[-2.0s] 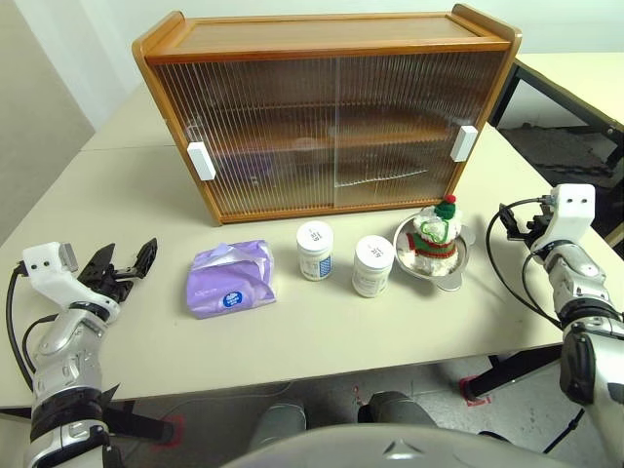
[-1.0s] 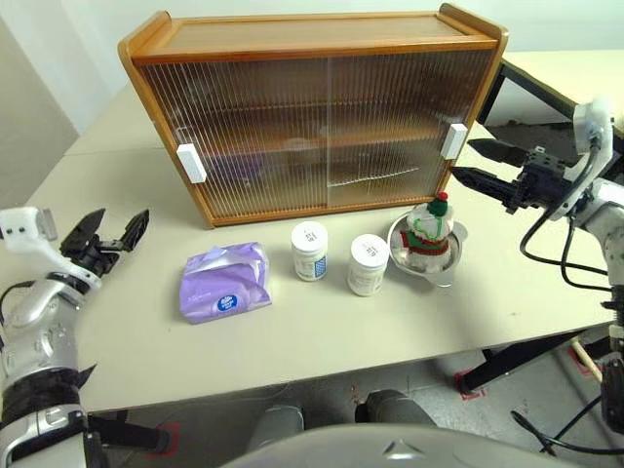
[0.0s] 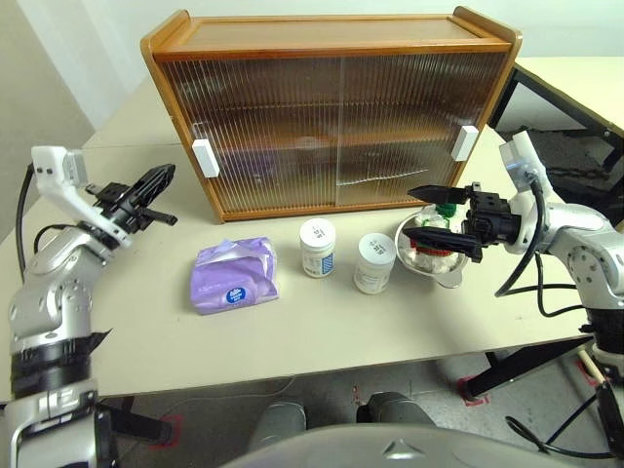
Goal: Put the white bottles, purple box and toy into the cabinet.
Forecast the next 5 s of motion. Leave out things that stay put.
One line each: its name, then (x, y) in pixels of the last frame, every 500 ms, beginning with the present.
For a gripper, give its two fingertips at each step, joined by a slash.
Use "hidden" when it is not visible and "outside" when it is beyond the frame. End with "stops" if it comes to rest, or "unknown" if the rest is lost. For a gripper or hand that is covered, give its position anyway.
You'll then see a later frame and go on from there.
ribbed glass sliding door: (260, 139) (265, 139) (300, 137) (328, 136) (337, 134) (363, 132) (378, 131) stops
left gripper: (171, 164)/(175, 166) (191, 156)/(195, 158) (225, 148)/(229, 150) (254, 146)/(258, 148) (267, 151)/(270, 154) (295, 150)/(299, 153) (309, 145)/(312, 148) (306, 144)/(309, 147) (290, 150)/(294, 156) (248, 185)/(258, 203) (206, 220)/(222, 250)

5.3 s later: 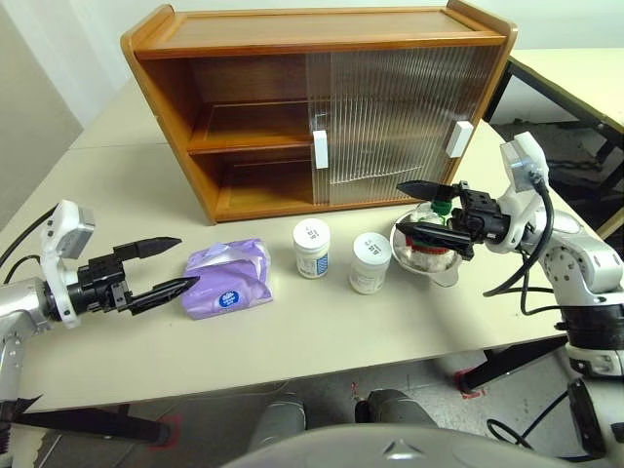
purple tissue pack: (230, 277) (226, 277) (224, 276) (226, 270) (236, 233) (242, 193) (239, 154) (237, 120) (241, 117) stops
left gripper: (181, 241)/(200, 278) (194, 258)/(212, 293) (203, 266)/(215, 286) (209, 262)/(216, 270) (219, 223)/(223, 227) (223, 180)/(228, 184) (218, 141)/(223, 145) (215, 106)/(220, 110) (219, 100)/(236, 115) (216, 102)/(241, 125) (208, 107)/(239, 134)
right gripper: (395, 225)/(396, 186) (399, 224)/(399, 185) (400, 221)/(400, 182) (399, 217)/(400, 178) (395, 214)/(398, 175) (393, 213)/(396, 174) stops

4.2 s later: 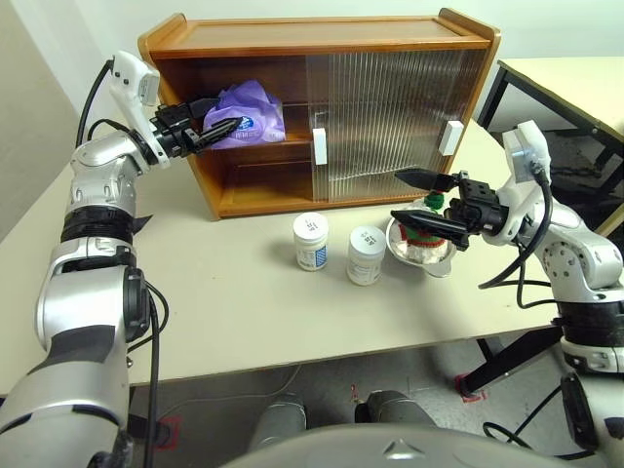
purple tissue pack: (244, 117) (245, 117) (246, 116) (248, 115) (249, 116) (247, 114) (248, 109) stops
left gripper: (220, 99)/(243, 119) (213, 104)/(240, 128) (205, 109)/(238, 137) (220, 114)/(246, 137) (246, 145)/(251, 146) (234, 138)/(238, 139) (253, 129)/(257, 130) (255, 122)/(259, 123) (247, 121)/(262, 127) (235, 139)/(271, 159) (254, 214)/(276, 249)

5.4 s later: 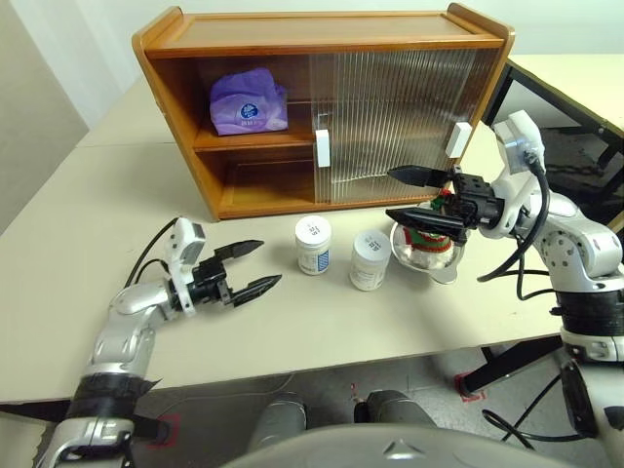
white bottle: (313, 247) (313, 247) (313, 247) (310, 244) (283, 220) (268, 190) (266, 181) (265, 177) (271, 176) (275, 176) (280, 176)
left gripper: (264, 242)/(282, 276) (287, 233)/(303, 265) (300, 234)/(316, 266) (301, 240)/(315, 265) (276, 220)/(294, 239) (261, 192)/(283, 206) (256, 184)/(281, 194) (253, 182)/(281, 187) (253, 186)/(282, 191) (250, 191)/(282, 196) (248, 196)/(282, 202)

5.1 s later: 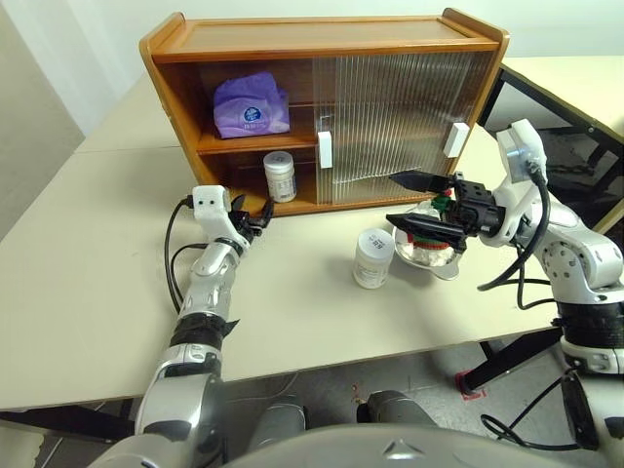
white bottle: (280, 176) (280, 176) (285, 175) (300, 175) stops
white bottle: (371, 260) (371, 260) (371, 260) (371, 260) (371, 260) (371, 260) (371, 260) (371, 260) (371, 260) (362, 253) (335, 231)
left gripper: (245, 194)/(271, 198) (256, 180)/(260, 181) (267, 181)/(271, 182) (283, 178)/(287, 179) (280, 174)/(284, 175) (282, 186)/(290, 194) (313, 228)/(331, 259) (346, 238)/(360, 275) (361, 242)/(373, 279) (356, 242)/(370, 273) (327, 224)/(346, 247)

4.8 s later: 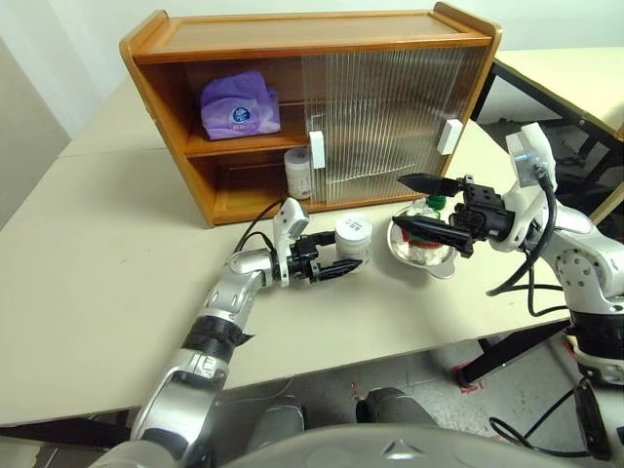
ribbed glass sliding door: (380, 131) (380, 131) (380, 131) (380, 131) (380, 131) (380, 131) (380, 131) (380, 131) (380, 131) (380, 131) (360, 134)
white bottle: (353, 244) (308, 212) (275, 189) (264, 179) (261, 176) stops
left gripper: (346, 235)/(363, 261) (299, 209)/(322, 225) (263, 190)/(292, 199) (252, 181)/(281, 186) (249, 178)/(277, 182) (243, 175)/(274, 179) (265, 176)/(295, 182) (308, 181)/(330, 192) (336, 165)/(345, 169) (344, 143)/(348, 143) (313, 141)/(317, 142)

